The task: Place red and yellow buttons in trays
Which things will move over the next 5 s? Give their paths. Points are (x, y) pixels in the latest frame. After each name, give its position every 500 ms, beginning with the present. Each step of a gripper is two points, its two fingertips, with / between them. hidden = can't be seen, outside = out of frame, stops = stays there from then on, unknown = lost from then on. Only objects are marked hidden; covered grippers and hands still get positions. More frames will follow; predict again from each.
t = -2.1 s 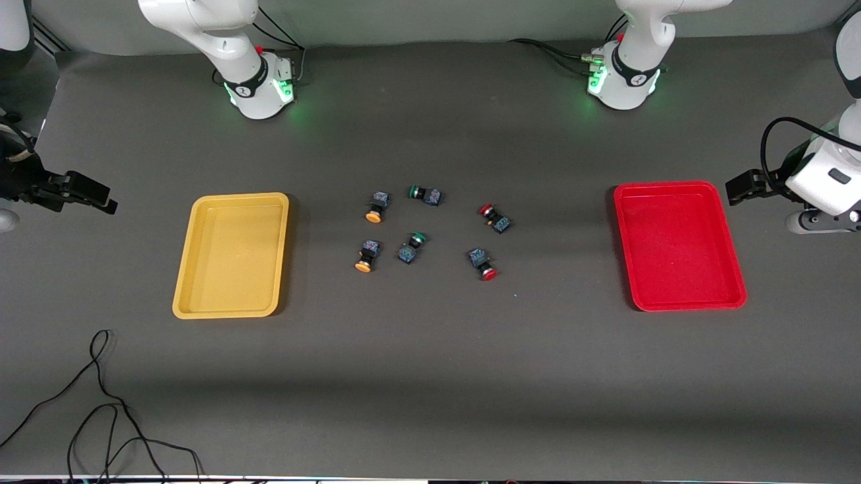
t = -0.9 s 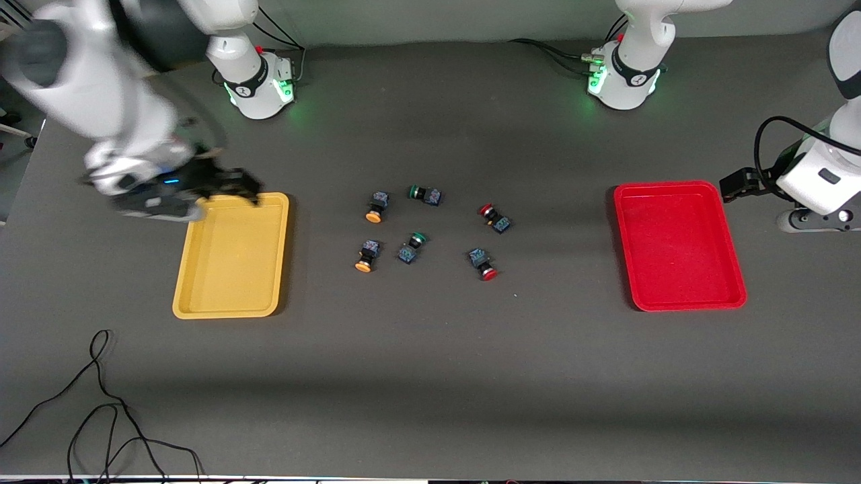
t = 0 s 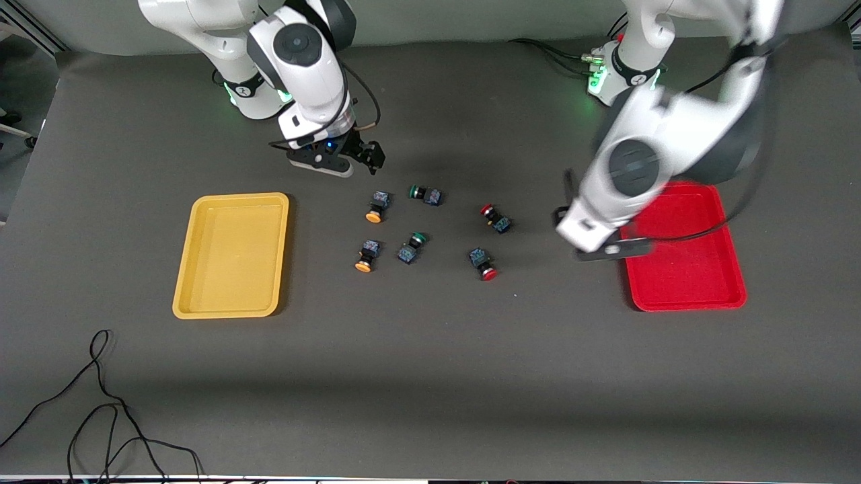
yellow push button: (377, 207) (377, 207) (377, 207) (378, 208) (377, 208) (376, 212) (356, 221) (264, 243) (198, 259) (208, 263) hidden
red push button: (495, 218) (495, 218) (495, 218) (493, 219) (533, 211) (592, 208) (648, 209) (648, 211) hidden hidden (648, 211)
robot's left gripper: (568, 223)/(613, 217) (506, 226)/(542, 216) (488, 228)/(518, 216) (490, 223)/(505, 216) (510, 219)/(525, 212) (602, 211)/(621, 205) (647, 211)/(664, 208) (640, 212)/(670, 207) (593, 230)/(631, 219) (480, 268)/(511, 247) (464, 274)/(492, 252)
robot's right gripper: (335, 164)/(371, 172) (349, 183)/(381, 190) (347, 194)/(378, 203) (356, 204)/(386, 214) (360, 207)/(386, 216) (366, 216)/(376, 220) (360, 219)/(372, 223) (248, 250)/(262, 250) (194, 266)/(206, 264) (202, 272)/(219, 268) (203, 267)/(239, 265)

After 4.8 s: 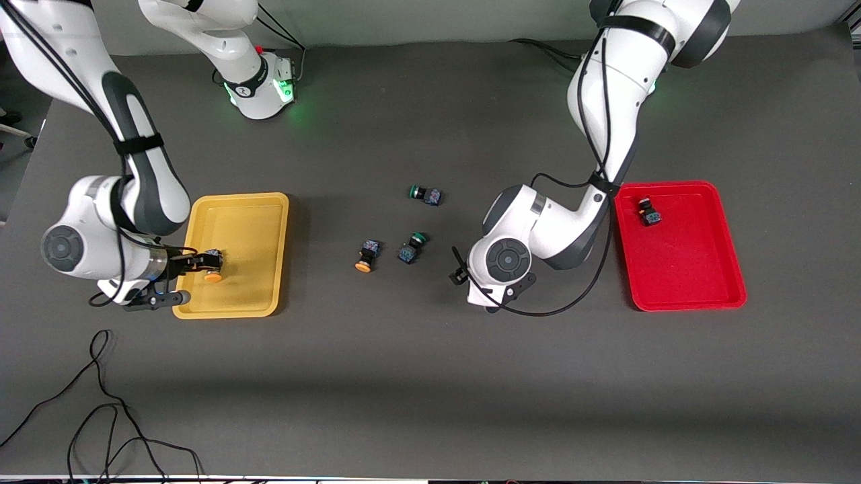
yellow push button: (367, 255) (367, 255) (367, 255) (369, 256) (372, 260) (367, 259) (318, 256) (261, 254) stops
red push button: hidden hidden (509, 258) (569, 246) (640, 233) (665, 232) stops
robot's left gripper: (462, 272)/(491, 250) (468, 271)/(494, 250) (486, 265)/(498, 256) (558, 249)/(575, 241) (638, 233)/(656, 229) (669, 233)/(685, 231) (661, 235)/(687, 233) (700, 222)/(747, 216) (731, 180)/(786, 176) (736, 172)/(794, 170) (735, 172)/(794, 170)
robot's right gripper: (186, 271)/(216, 266) (256, 259)/(293, 260) (331, 266)/(365, 275) (351, 266)/(382, 277) (358, 256)/(386, 266) (360, 260)/(375, 265) (321, 250)/(339, 253) (241, 262)/(258, 259) (247, 260)/(263, 258) (221, 265)/(257, 260) (172, 246)/(215, 244)

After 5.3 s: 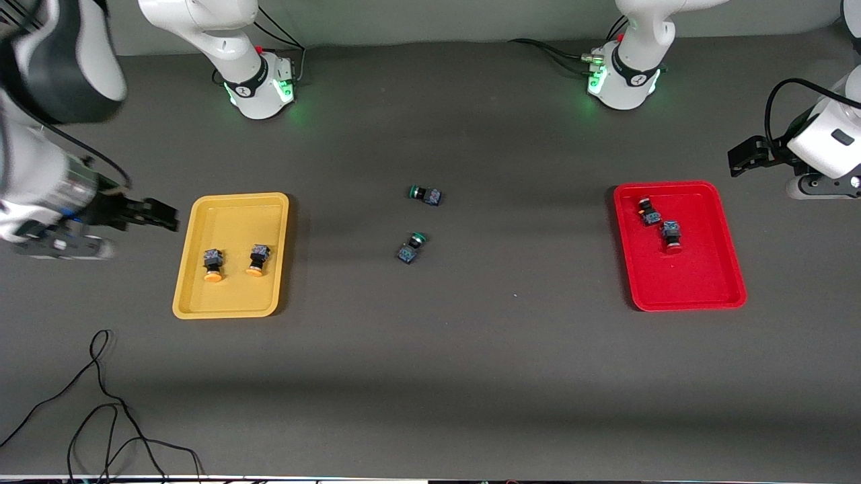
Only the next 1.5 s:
robot's right gripper: (129, 226)/(175, 227) (74, 199)/(122, 204) (71, 191)/(121, 195) unknown

